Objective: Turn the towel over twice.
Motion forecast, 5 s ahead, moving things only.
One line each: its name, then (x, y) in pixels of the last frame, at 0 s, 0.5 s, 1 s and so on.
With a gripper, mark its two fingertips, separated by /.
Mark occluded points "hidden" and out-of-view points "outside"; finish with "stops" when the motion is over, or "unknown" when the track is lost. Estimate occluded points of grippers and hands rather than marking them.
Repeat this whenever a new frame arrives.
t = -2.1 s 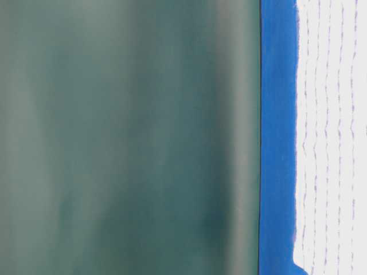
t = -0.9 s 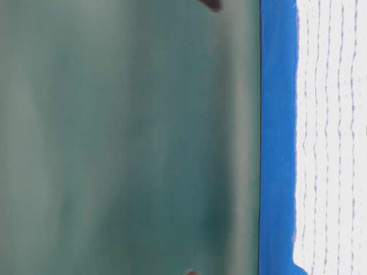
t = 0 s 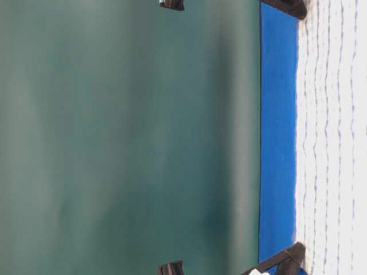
blue-striped white towel: (333, 135) (332, 136) (295, 140) (233, 138) (223, 138) (213, 138) (249, 138) (296, 138) (333, 139) stops
left gripper: (303, 249)/(299, 245) (299, 250)/(297, 247) (221, 249)/(218, 246) (153, 237)/(151, 235) outside outside outside outside outside outside outside
right gripper: (305, 13)/(302, 18) (301, 14)/(299, 17) (237, 23)/(234, 26) (158, 37)/(155, 40) outside outside outside outside outside outside outside

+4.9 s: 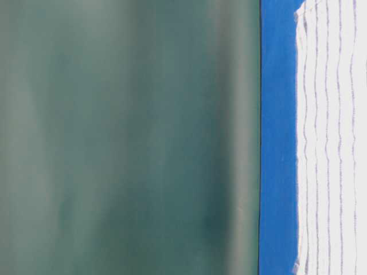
blue-striped white towel: (333, 139) (333, 139) (333, 139) (333, 139) (332, 139) (327, 139) (298, 138) (237, 136) (186, 136) (166, 134) (230, 134)
left gripper: outside outside (197, 268)/(192, 264) (269, 255)/(264, 251) (306, 257)/(303, 252) (293, 250)/(290, 247) (241, 243)/(238, 240) (164, 230)/(161, 227) (109, 230)/(106, 227) (78, 241)/(75, 237) outside
right gripper: outside outside (196, 9)/(190, 14) (267, 21)/(263, 25) (306, 24)/(303, 28) (295, 26)/(292, 30) (249, 27)/(246, 31) (170, 36)/(167, 39) (116, 33)/(113, 36) (82, 15)/(79, 18) outside

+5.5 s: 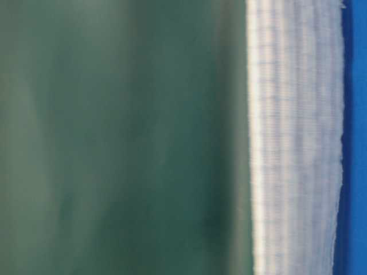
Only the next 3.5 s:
blue-striped white towel: (295, 135) (334, 137) stops

